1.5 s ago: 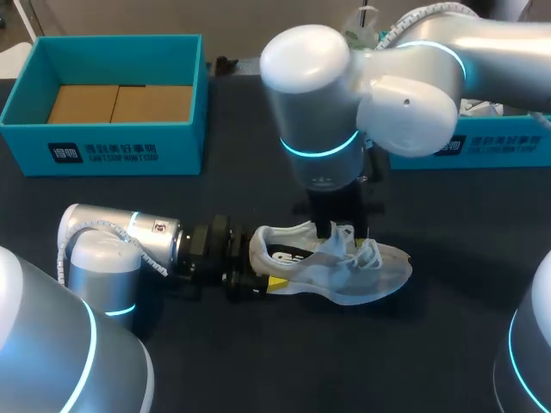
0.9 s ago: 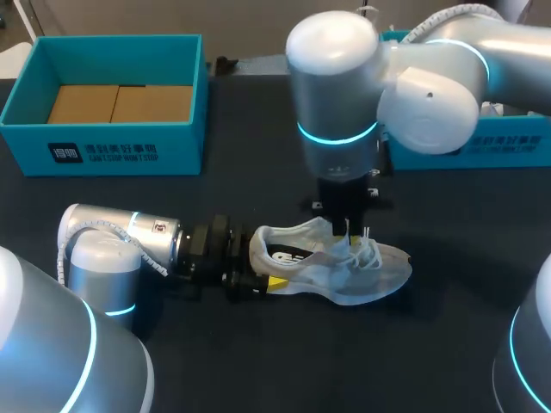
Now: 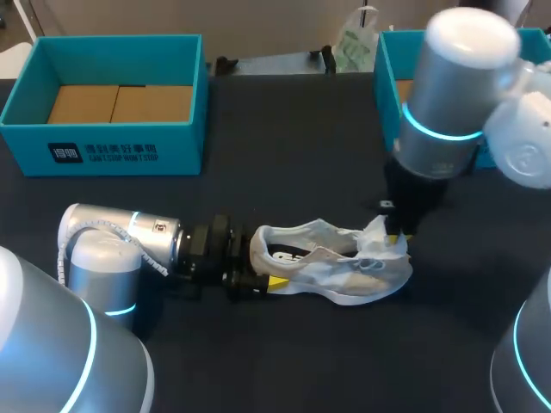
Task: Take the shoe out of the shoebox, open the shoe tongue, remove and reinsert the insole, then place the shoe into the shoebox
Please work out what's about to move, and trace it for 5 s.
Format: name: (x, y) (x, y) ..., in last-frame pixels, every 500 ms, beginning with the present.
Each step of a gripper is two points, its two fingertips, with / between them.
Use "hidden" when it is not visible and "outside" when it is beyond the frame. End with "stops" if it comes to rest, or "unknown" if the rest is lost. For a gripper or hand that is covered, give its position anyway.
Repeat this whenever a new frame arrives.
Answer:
robot's right gripper: (394, 242)/(395, 242) (406, 253)/(407, 253) (405, 264)/(419, 266) (406, 237)/(424, 238) (387, 197)/(406, 192) (342, 181)/(347, 178) (308, 179)/(308, 179) (306, 208)/(306, 208) (299, 220)/(299, 220) (285, 242)/(285, 242) (287, 246)/(287, 246)

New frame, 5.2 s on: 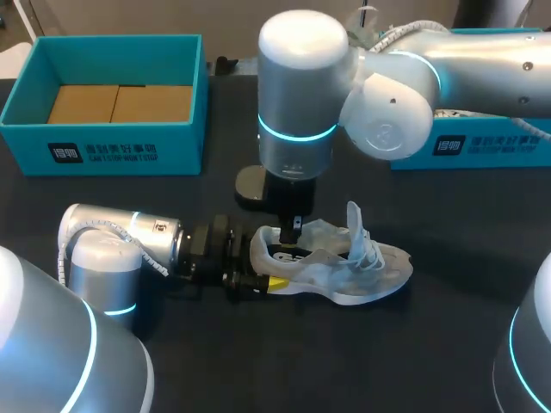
robot's right gripper: (288, 247)/(288, 247) (297, 248)/(297, 248) (299, 254)/(299, 254) (314, 252)/(314, 252) (322, 254)/(322, 253) (324, 268)/(325, 255) (323, 278)/(325, 265) (324, 279)/(326, 271) (324, 276)/(324, 275) (325, 262)/(325, 261) (328, 252)/(328, 251)

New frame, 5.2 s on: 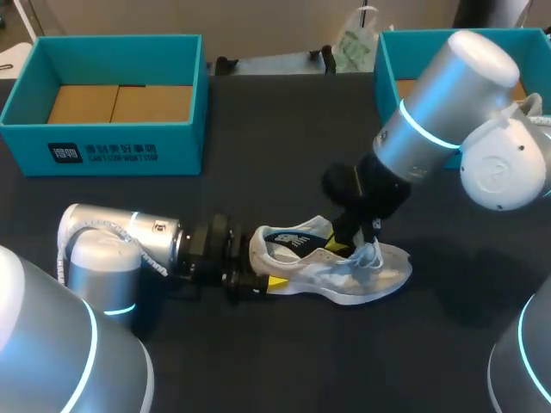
black insole with white logo: (325, 260) (322, 256) (311, 252) (305, 249) stops
robot's right gripper: (330, 249)/(330, 248) (335, 250)/(335, 249) (303, 244)/(303, 243) (306, 239)/(297, 220) (303, 239)/(294, 218) (294, 235)/(289, 222) (289, 237)/(285, 227) (285, 244)/(282, 236) (284, 248)/(280, 242) (283, 252)/(280, 247) (278, 250)/(277, 249)

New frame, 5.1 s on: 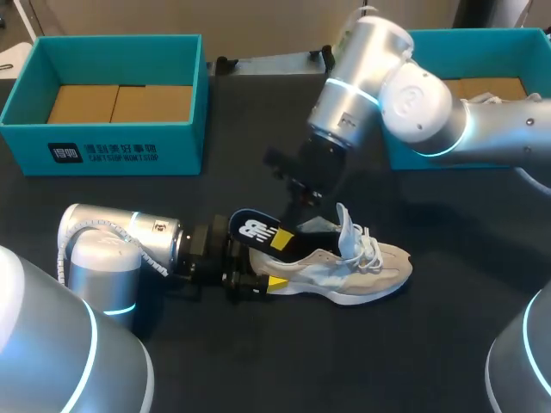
black insole with white logo: (302, 247) (299, 243) (283, 208) (280, 172) (291, 147) (308, 130) (327, 122) (349, 125) (367, 130) (382, 135) (389, 140)
robot's right gripper: (276, 249)/(276, 249) (271, 238)/(271, 237) (254, 212)/(254, 211) (261, 176)/(260, 176) (262, 134)/(261, 134) (288, 132)/(287, 131) (311, 103)/(310, 102) (323, 99)/(323, 98) (349, 112)/(349, 111) (364, 112)/(363, 112) (368, 117)/(367, 116)

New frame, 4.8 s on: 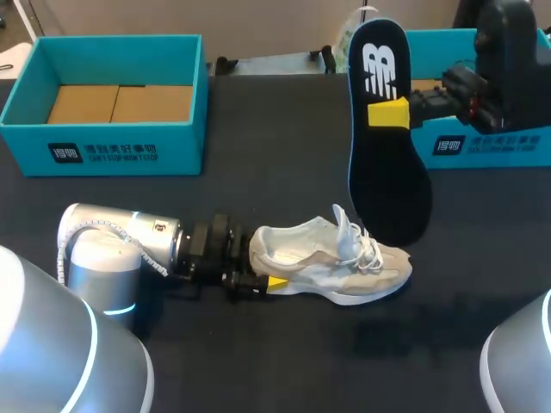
robot's left gripper: (289, 249)/(287, 282) (282, 246)/(279, 282) (273, 245)/(269, 281) (262, 239)/(255, 275) (260, 240)/(252, 277) (256, 234)/(244, 270) (255, 225)/(245, 262) (254, 224)/(244, 261) (259, 222)/(250, 261) (270, 211)/(259, 250) (294, 201)/(284, 241)

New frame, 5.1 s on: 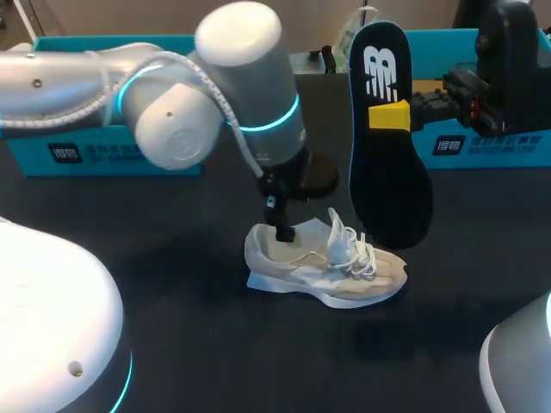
beige and white sneaker: (325, 265) (325, 265) (325, 265) (326, 265) (319, 264) (306, 262) (295, 263) (285, 267) (275, 270) (276, 277) (282, 282)
robot's left gripper: (300, 202)/(290, 242) (314, 216)/(308, 246) (306, 225)/(303, 242) (304, 236)/(304, 238) (304, 229)/(302, 231) (294, 220)/(292, 223) (286, 225)/(283, 227) (280, 232)/(277, 233) (285, 237)/(281, 238) (287, 243)/(283, 244) (299, 249)/(296, 249)

